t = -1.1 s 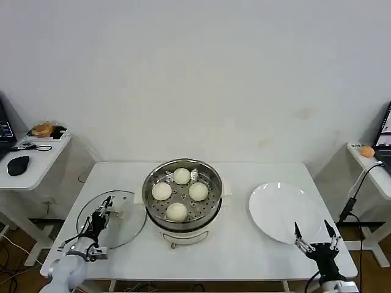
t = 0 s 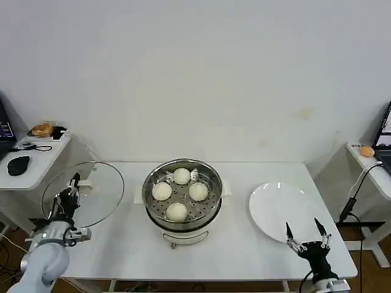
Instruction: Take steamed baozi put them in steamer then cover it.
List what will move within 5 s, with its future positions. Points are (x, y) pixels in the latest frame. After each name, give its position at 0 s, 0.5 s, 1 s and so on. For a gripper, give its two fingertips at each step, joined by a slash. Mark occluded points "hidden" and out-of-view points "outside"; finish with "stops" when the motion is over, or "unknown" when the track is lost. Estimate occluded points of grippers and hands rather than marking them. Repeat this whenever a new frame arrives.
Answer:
glass lid with white handle: (83, 194) (100, 185) (138, 181) (162, 183) (177, 187) (182, 189) stops
robot's left gripper: (82, 176)/(82, 176) (97, 165)/(97, 165) (135, 161)/(135, 161) (163, 163)/(163, 163) (180, 167)/(180, 167) (184, 169)/(184, 169) (185, 171)/(185, 171) (183, 162)/(185, 178) (178, 164)/(181, 180) (161, 167)/(174, 183) (98, 202)/(125, 205)
robot's right gripper: (289, 220)/(313, 217) (288, 220)/(312, 216) (288, 220)/(313, 216) (283, 221)/(306, 217) (278, 222)/(301, 218) (276, 223)/(299, 218) (275, 224)/(297, 219) (273, 224)/(296, 219) (272, 227)/(295, 222) (269, 232)/(291, 226) (266, 237)/(288, 231)

